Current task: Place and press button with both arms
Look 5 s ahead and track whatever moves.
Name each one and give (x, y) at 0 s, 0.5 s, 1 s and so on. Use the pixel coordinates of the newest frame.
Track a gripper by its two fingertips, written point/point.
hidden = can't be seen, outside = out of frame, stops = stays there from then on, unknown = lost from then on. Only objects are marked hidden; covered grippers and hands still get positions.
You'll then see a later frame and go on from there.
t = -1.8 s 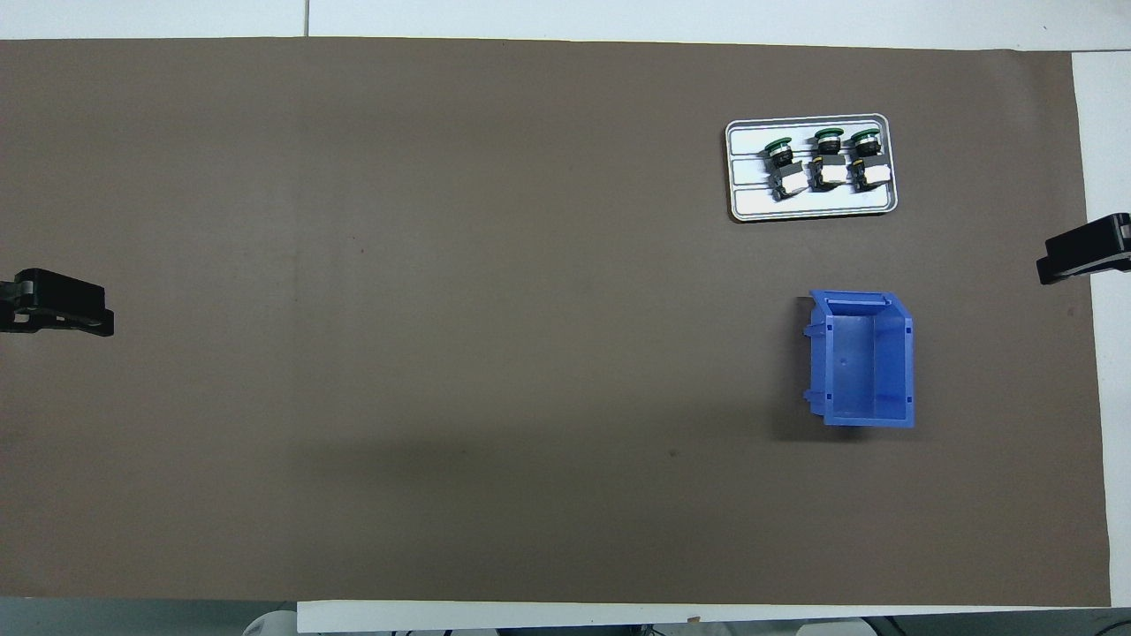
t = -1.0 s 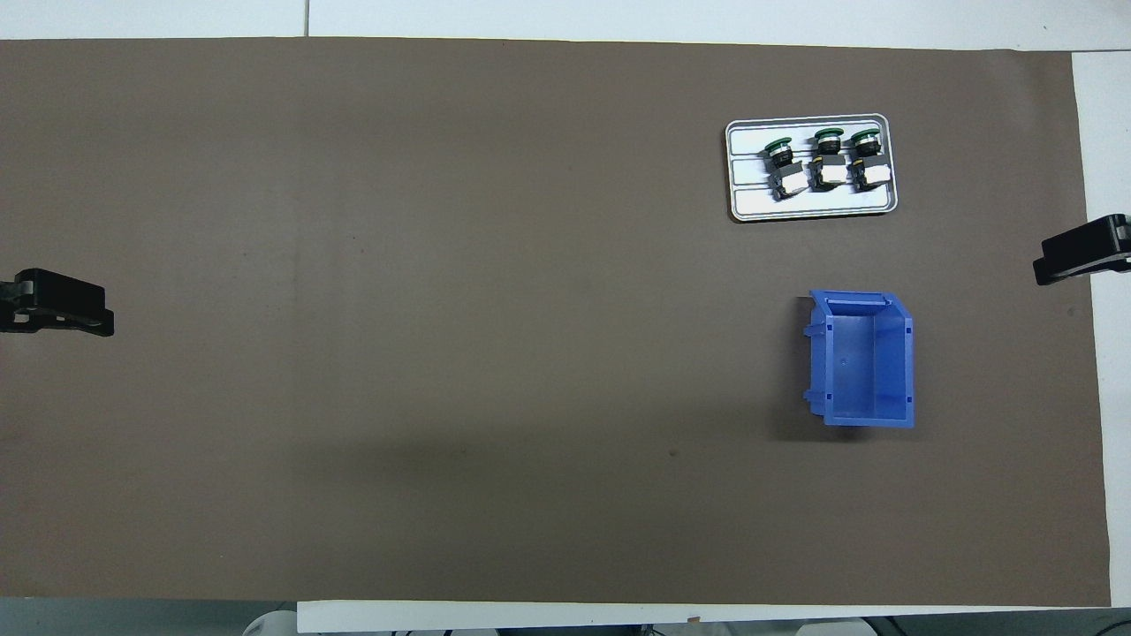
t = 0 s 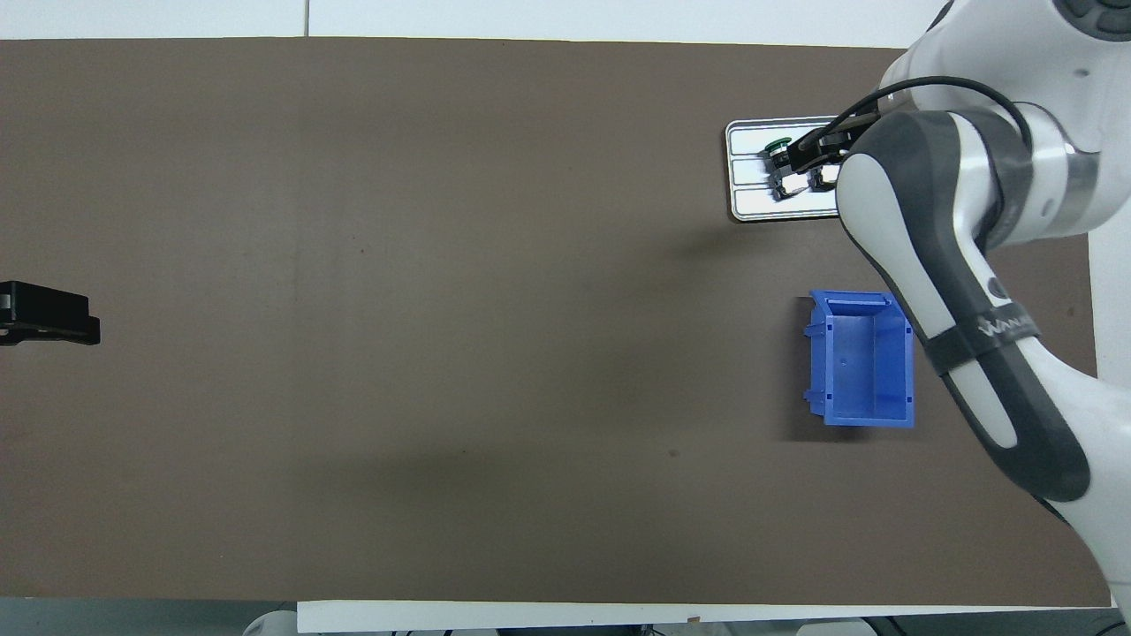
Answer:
green push button: (785, 168) (785, 168) (785, 168) (785, 168) hidden hidden hidden hidden hidden hidden (530, 336)
robot's left gripper: (83, 330)/outside (68, 329)/outside (73, 323)/outside (75, 320)/outside (86, 333)/outside (88, 344)/outside (85, 343)/outside (84, 342)/outside (87, 339)/outside (91, 341)/outside (167, 335)/(69, 388)
robot's right gripper: (868, 149)/(798, 165) (823, 160)/(770, 177) (814, 169)/(763, 185) (802, 180)/(768, 192) (798, 177)/(771, 183) (657, 231)/(628, 223) (576, 279)/(555, 259) (535, 334)/(523, 310) (524, 351)/(517, 322) (543, 325)/(530, 258) (813, 254)/(757, 183)

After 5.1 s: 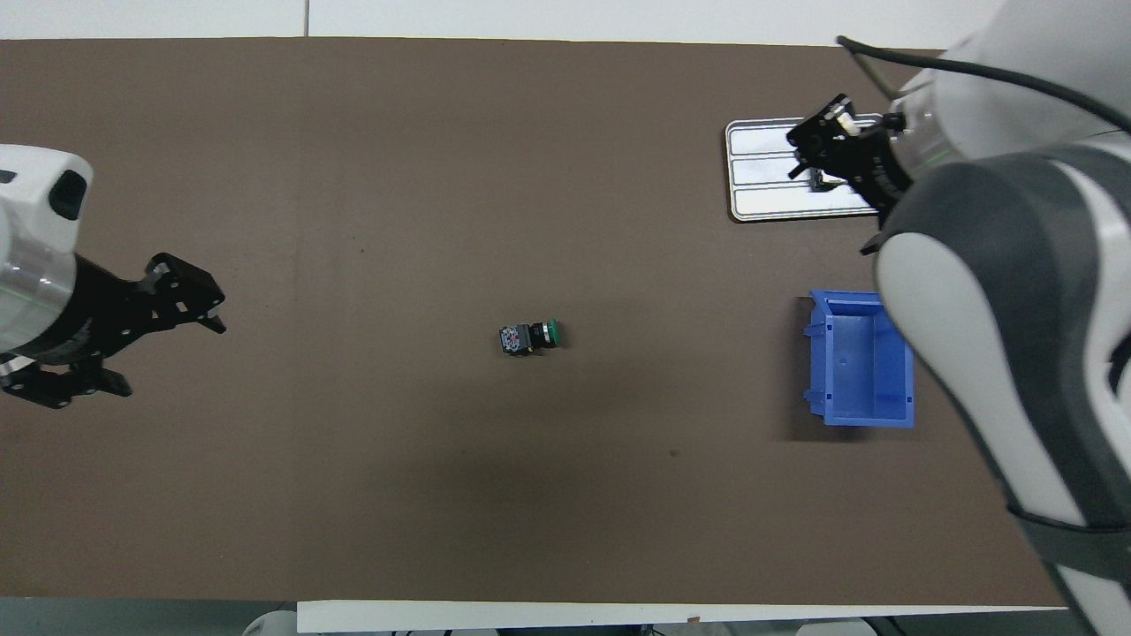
robot's left gripper: (213, 323)/(125, 382) (373, 314)/(328, 393) (446, 324)/(413, 399) (512, 311)/(505, 382) (534, 315)/(533, 379) (536, 310)/(540, 372) (538, 315)/(543, 362) (538, 318)/(543, 358) (542, 325)/(544, 346) (544, 288)/(546, 310) (564, 266)/(567, 288)
robot's right gripper: (887, 239)/(820, 174) outside/(1057, 231) (1104, 251)/(1005, 249) (1087, 250)/(991, 248) (1086, 253)/(990, 251) (1082, 265)/(987, 263) stops

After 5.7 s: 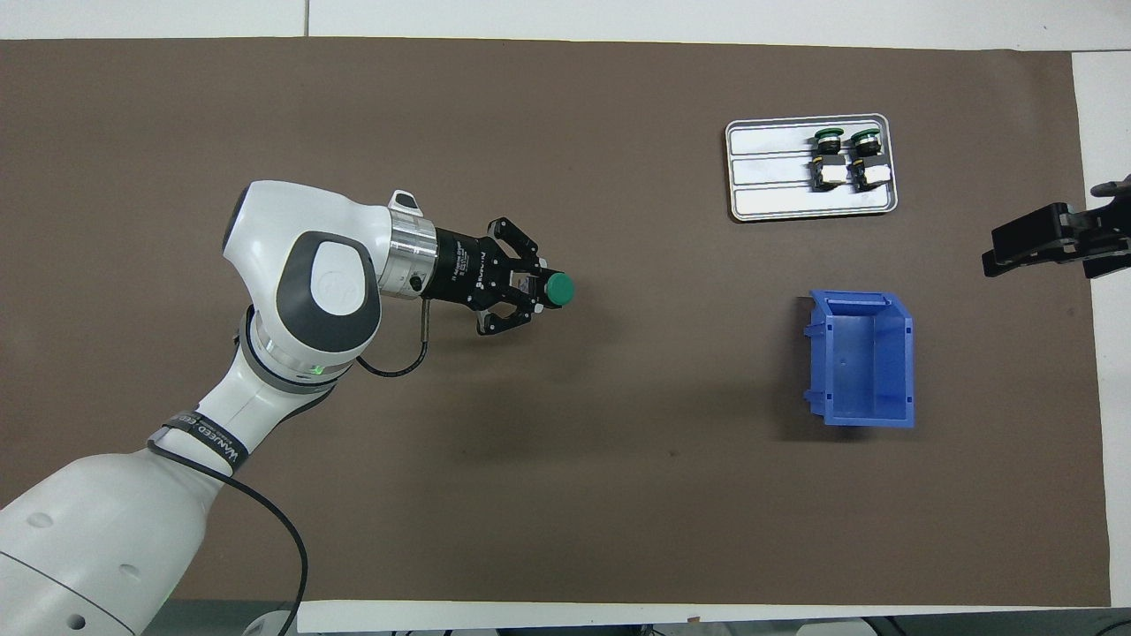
green push button: (555, 290) (529, 299) (496, 304) (504, 316) (518, 323) (516, 325) (511, 326) (505, 324) (496, 314) (489, 304) (489, 302)
robot's left gripper: (555, 275)/(553, 299) (533, 283)/(530, 307) (500, 289)/(499, 312) (505, 300)/(506, 324) (520, 305)/(522, 328) (520, 310)/(522, 332) (518, 309)/(520, 331) (515, 304)/(518, 339) (505, 292)/(511, 343) (493, 279)/(503, 343) (477, 260)/(488, 327)

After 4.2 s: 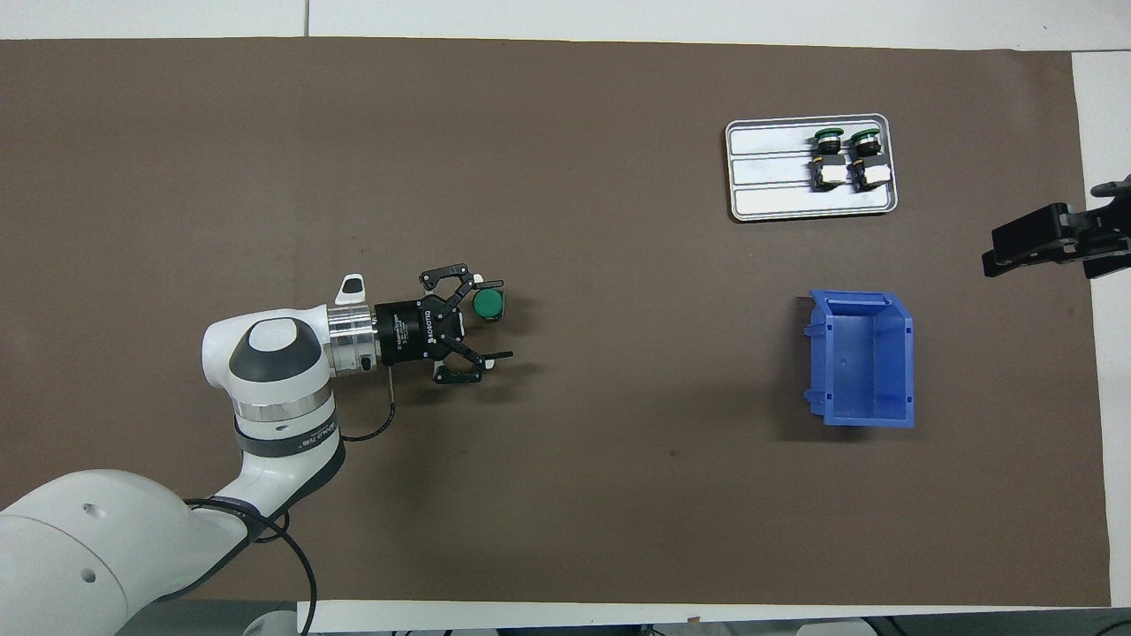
robot's left gripper: (497, 283)/(506, 346) (488, 271)/(499, 336) (467, 263)/(471, 333) (450, 247)/(435, 318) (428, 245)/(385, 304) (455, 272)/(404, 307) (482, 296)/(481, 297) (485, 288)/(485, 289) (484, 293)/(484, 293) (486, 294)/(486, 294) (482, 283)/(476, 286)

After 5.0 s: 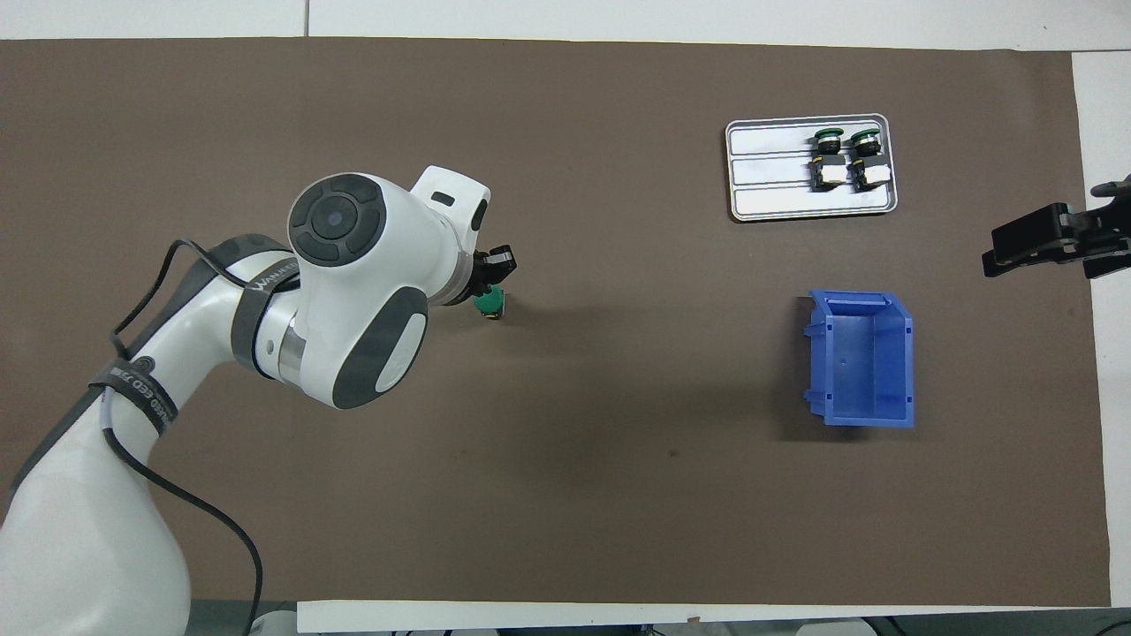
robot's left gripper: (483, 284)/(477, 286) (443, 235)/(388, 261) (263, 219)/(192, 257) (143, 233)/(56, 269) (71, 258)/outside (80, 269)/outside (83, 271)/outside (81, 271)/outside stops
robot's right gripper: (1086, 267)/(990, 266) (1083, 268)/(988, 267) (934, 254)/(842, 249) (641, 292)/(555, 276) (520, 298)/(449, 293) (518, 302)/(454, 302) (521, 304)/(461, 304) (509, 300)/(486, 300) (628, 247)/(601, 248) (864, 295)/(836, 299) (912, 322)/(886, 325)

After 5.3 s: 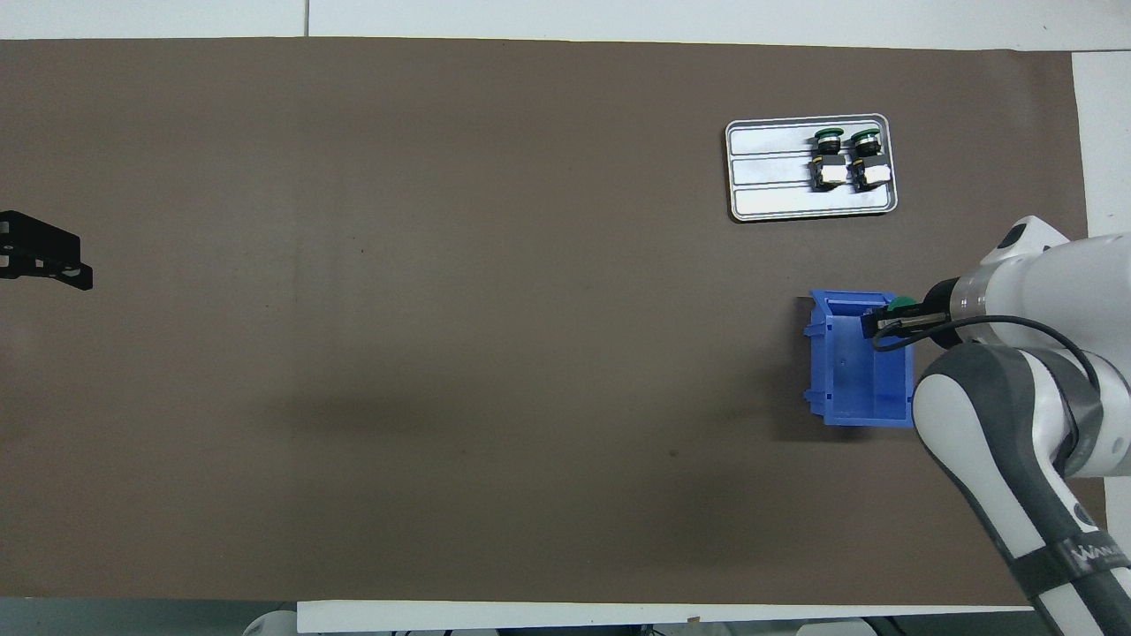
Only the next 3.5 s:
robot's right gripper: (898, 322)/(872, 325) (878, 332)/(854, 335) (887, 331)/(844, 336) (889, 326)/(845, 332) (950, 296)/(878, 306) (1061, 287)/(969, 300) (1091, 261)/(993, 275) unknown

